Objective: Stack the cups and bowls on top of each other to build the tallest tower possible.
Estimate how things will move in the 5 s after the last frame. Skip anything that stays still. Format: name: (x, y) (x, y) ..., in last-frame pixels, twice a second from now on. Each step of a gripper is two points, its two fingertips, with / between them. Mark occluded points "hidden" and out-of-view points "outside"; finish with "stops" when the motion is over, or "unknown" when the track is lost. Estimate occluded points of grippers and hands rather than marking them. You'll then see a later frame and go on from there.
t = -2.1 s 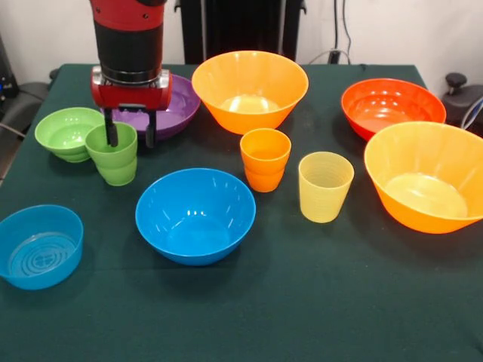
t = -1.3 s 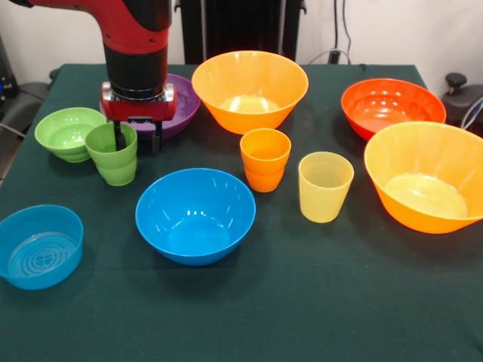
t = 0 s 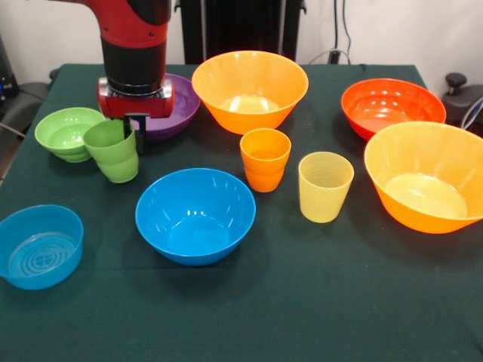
green cup: (112, 150) (132, 130) (189, 118) (266, 146) (329, 191) (310, 221) (267, 224) (224, 215) (211, 194) (223, 193) (240, 201)
large blue bowl: (195, 216) (195, 216) (195, 216) (195, 216) (195, 216) (194, 216) (179, 215) (138, 210) (127, 206) stops
gripper: (143, 144)/(143, 144) (155, 130)/(155, 130) (207, 112)/(207, 112) (272, 134)/(272, 134) (345, 185)/(345, 185) (337, 219)/(337, 219) (295, 227)/(295, 227) (247, 220)/(247, 220) (229, 198)/(229, 198) (240, 193)/(240, 193) (260, 205)/(260, 205)

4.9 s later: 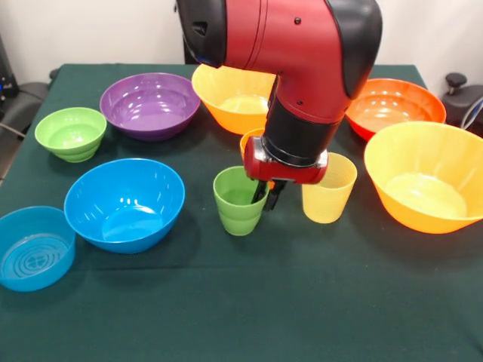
green cup: (241, 199) (239, 207) (234, 212) (229, 219) (229, 221) (228, 222) (229, 223) (233, 224) (239, 224) stops
gripper: (259, 202)/(259, 202) (259, 211)/(259, 211) (255, 214)/(255, 214) (250, 223)/(250, 223) (250, 229)/(250, 229) (249, 229)/(249, 229) (249, 229)/(249, 229) (252, 229)/(252, 229) (257, 229)/(257, 229) (264, 228)/(264, 228) (263, 229)/(263, 229)

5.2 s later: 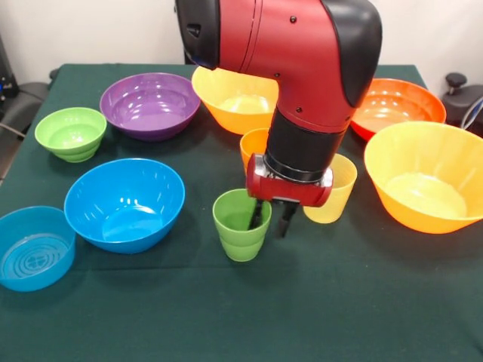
gripper: (265, 231)/(261, 230) (279, 236)/(251, 231) (282, 235)/(254, 231) (282, 231)/(254, 227) (284, 223)/(255, 218) (286, 207)/(255, 201) (276, 132)/(244, 125) (161, 48)/(129, 36) (43, 7)/outside (48, 13)/(24, 0) (82, 25)/(59, 17)

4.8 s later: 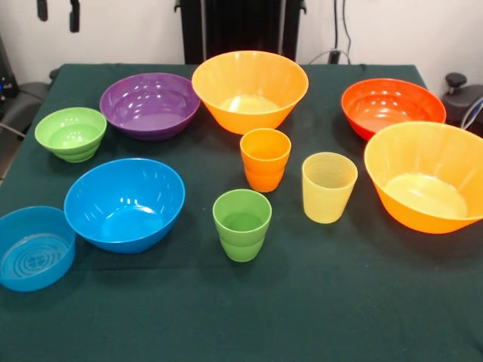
gripper: (72, 21)/(49, 11) (87, 34)/(66, 27) (111, 49)/(91, 45) (126, 63)/(107, 62) (126, 64)/(107, 62) (125, 61)/(105, 59) (105, 56)/(84, 53) (99, 58)/(76, 55) (111, 87)/(85, 85) (95, 117)/(68, 114) (89, 135)/(62, 132)

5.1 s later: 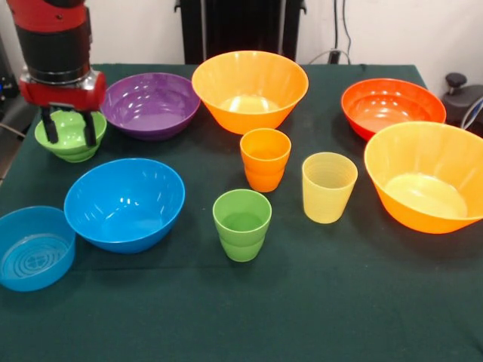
small green bowl: (71, 134) (71, 134) (71, 134) (71, 134) (71, 134) (71, 134) (71, 134) (68, 129) (66, 121) (64, 126) (64, 127)
gripper: (90, 136)/(63, 133) (123, 152)/(97, 150) (132, 155)/(106, 153) (125, 149)/(98, 146) (96, 120)/(68, 116) (98, 100)/(70, 95) (111, 109)/(86, 104) (121, 111)/(98, 107) (128, 114)/(105, 110) (127, 112)/(104, 108) (117, 101)/(94, 96)

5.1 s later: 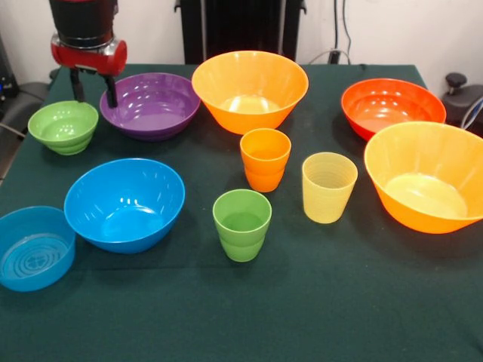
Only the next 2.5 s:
small green bowl: (64, 127) (64, 127) (64, 127) (65, 127) (65, 127) (56, 133)
gripper: (117, 100)/(94, 96) (110, 107)/(86, 102) (95, 126)/(71, 120) (103, 135)/(80, 130) (113, 145)/(90, 141) (110, 144)/(95, 141)

